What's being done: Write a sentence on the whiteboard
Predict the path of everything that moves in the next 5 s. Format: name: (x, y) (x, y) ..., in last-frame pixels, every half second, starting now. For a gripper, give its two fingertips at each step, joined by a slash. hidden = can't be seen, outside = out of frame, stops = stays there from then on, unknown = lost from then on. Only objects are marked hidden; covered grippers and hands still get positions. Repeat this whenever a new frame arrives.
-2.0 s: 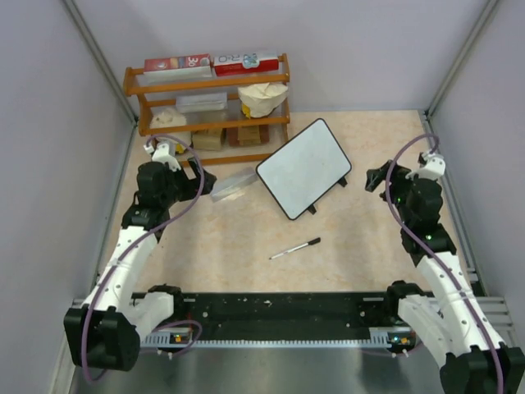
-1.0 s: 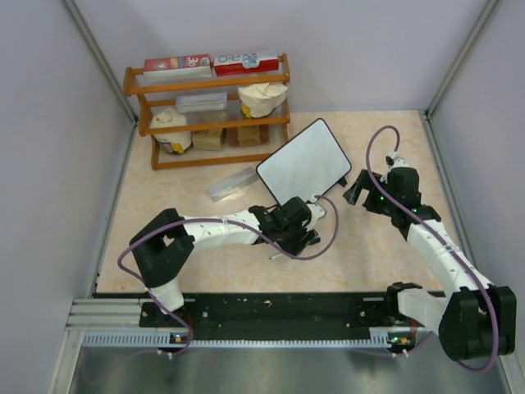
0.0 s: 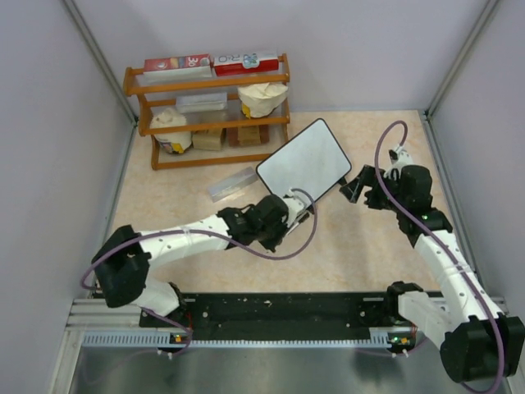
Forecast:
white and black marker: (289, 230) (285, 199) (288, 195) (294, 191) (297, 187) (300, 193) (305, 196) (310, 199) stops
robot's left gripper: (279, 241)/(279, 241) (274, 205)/(274, 205) (281, 207)/(281, 207) (276, 206)/(287, 217) (288, 215)/(288, 215) (288, 221)/(288, 221) (289, 225)/(289, 225) (293, 228)/(293, 228) stops
robot's right gripper: (341, 188)/(364, 192) (300, 187)/(312, 184) (284, 192)/(286, 190) (288, 189)/(288, 189) (290, 191)/(295, 188) (306, 194)/(311, 182) (306, 196)/(306, 181) (302, 201)/(298, 189) (299, 205)/(298, 200) stops

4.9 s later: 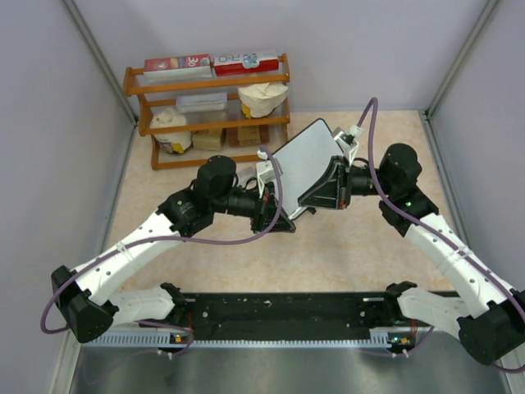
black-framed whiteboard: (304, 169) (304, 169) (304, 169) (304, 169) (304, 169) (304, 169) (300, 167) (297, 166) (297, 167) (297, 167) (296, 162)
white and black marker: (313, 200) (312, 199) (311, 200) (341, 195) (371, 189) (384, 190) (386, 192) (381, 195) (378, 196) stops
robot's left gripper: (295, 228)/(295, 228) (294, 226)/(294, 226) (292, 223)/(295, 229) (286, 209)/(297, 226) (311, 220)/(316, 226) (326, 205)/(326, 205) (314, 204)/(314, 204) (291, 219)/(291, 219) (278, 231)/(291, 239) (290, 219)/(305, 223) (285, 208)/(294, 209)
robot's right gripper: (298, 202)/(298, 201) (297, 204)/(296, 200) (296, 202)/(296, 201) (314, 182)/(315, 182) (354, 177)/(355, 177) (374, 188)/(376, 188) (375, 190)/(377, 191) (374, 192)/(375, 193) (372, 193)/(374, 194) stops

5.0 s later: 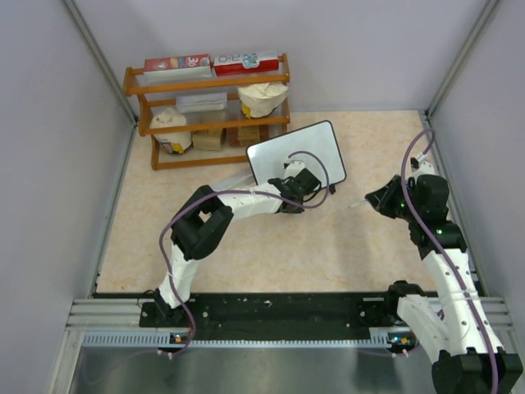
black-framed whiteboard: (296, 162) (297, 170) (296, 192) (299, 218) (304, 226) (304, 226) (304, 226) (304, 226) (304, 224) (306, 219) (306, 218)
white and black marker: (375, 198) (373, 198) (370, 199) (367, 201) (365, 203) (367, 201) (372, 195) (383, 187) (390, 182) (389, 182) (386, 181)
robot's left gripper: (287, 207)/(292, 207) (282, 210)/(283, 210) (272, 231)/(274, 231) (275, 267)/(277, 267) (274, 273)/(291, 278) (297, 270)/(309, 276) (301, 273)/(301, 273) (312, 269)/(312, 269) (326, 264)/(326, 264) (336, 251)/(336, 251) (314, 252)/(326, 259)
robot's right gripper: (368, 196)/(370, 196) (365, 196)/(367, 196) (363, 195)/(365, 196) (361, 198)/(362, 199) (360, 200)/(361, 201) (363, 198)/(364, 199) (368, 192)/(370, 192) (379, 183)/(380, 184) (388, 175)/(389, 176) (386, 176)/(387, 177) (383, 175)/(385, 176)

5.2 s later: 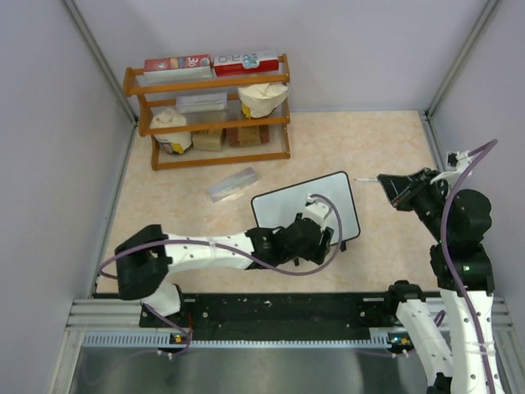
white and black marker: (385, 181) (363, 189) (338, 198) (336, 197) (332, 199) (328, 202) (324, 204) (320, 206) (311, 204) (299, 201) (294, 198)
robot's left gripper: (312, 240)/(328, 249) (239, 204)/(263, 209) (224, 219)/(246, 217) (235, 220)/(252, 221) (249, 221)/(262, 222) (264, 227)/(268, 228) (267, 232)/(267, 232) stops
robot's right gripper: (381, 174)/(383, 174) (360, 183)/(362, 183) (332, 196)/(334, 196) (329, 195)/(330, 195) (324, 197)/(325, 196) (321, 200)/(322, 199) (318, 203)/(319, 203) (316, 205)/(317, 204) (303, 198)/(305, 197) (283, 199)/(285, 197) (277, 190)/(278, 189)

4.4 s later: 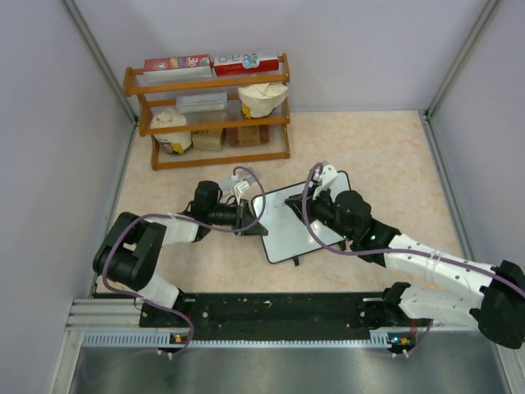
white and black marker: (299, 202) (295, 199) (290, 195) (292, 196) (296, 198) (297, 195) (296, 193) (293, 193) (293, 193) (294, 195) (296, 199)
robot's right gripper: (286, 199)/(288, 198) (277, 190)/(279, 189) (275, 192)/(277, 191) (277, 194)/(278, 193) (280, 198)/(281, 197) (284, 193)/(286, 192) (283, 192)/(284, 191) (279, 190)/(281, 189) (279, 190)/(281, 189) (281, 194)/(282, 193) (281, 199)/(283, 198)

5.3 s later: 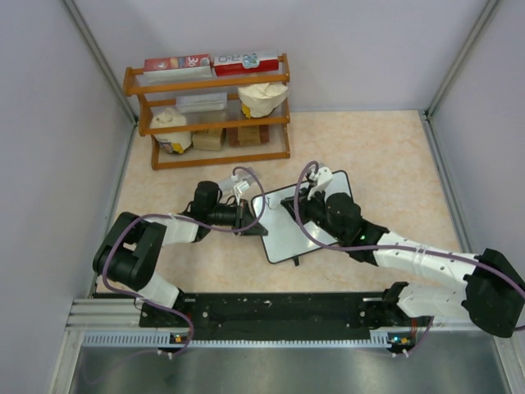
robot's right gripper: (282, 200)/(284, 200) (284, 206)/(285, 205) (296, 192)/(298, 191) (290, 204)/(292, 203) (291, 196)/(293, 196) (287, 199)/(289, 198) (285, 198)/(287, 197) (283, 201)/(285, 200) (286, 204)/(288, 203) (288, 202)/(290, 202) (286, 197)/(288, 196)

